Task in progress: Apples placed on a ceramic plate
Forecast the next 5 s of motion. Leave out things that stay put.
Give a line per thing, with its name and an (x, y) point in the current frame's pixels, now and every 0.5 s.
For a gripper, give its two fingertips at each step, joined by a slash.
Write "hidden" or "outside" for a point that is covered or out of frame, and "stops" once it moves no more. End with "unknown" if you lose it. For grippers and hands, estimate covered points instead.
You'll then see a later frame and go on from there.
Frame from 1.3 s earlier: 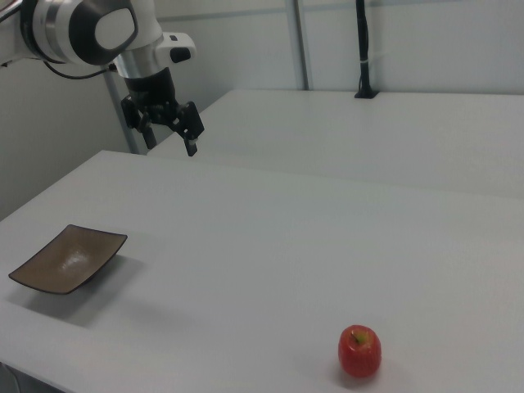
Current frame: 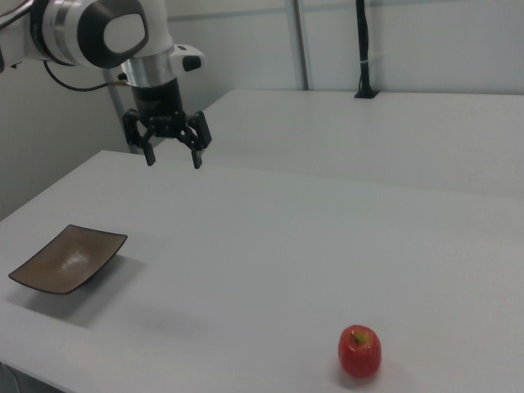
red apple: (359, 351) (359, 351) (359, 351) (359, 351) (359, 351) (359, 351) (359, 352) (359, 352) (338, 319) (292, 274) (205, 228)
gripper: (197, 167)/(155, 164) (229, 174)/(184, 173) (290, 192)/(239, 193) (344, 246)/(291, 246) (367, 296)/(316, 297) (387, 333)/(336, 334) (386, 352)/(335, 353) (380, 359)/(342, 359) (377, 352)/(340, 353) (320, 271)/(283, 274) (230, 212)/(195, 214)

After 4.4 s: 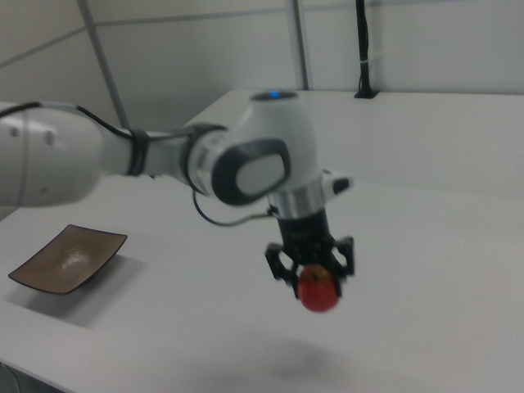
red apple: (318, 287) (231, 242) (143, 196) (97, 200) (71, 219) (75, 241) (78, 257) stops
gripper: (342, 298)/(305, 300) (258, 228)/(222, 230) (166, 195)/(133, 197) (93, 203)/(62, 205) (86, 227)/(59, 226) (88, 257)/(64, 255) (90, 261)/(65, 260) (91, 236)/(59, 235) (92, 183)/(60, 182) (140, 159)/(112, 152) (177, 163)/(145, 157)

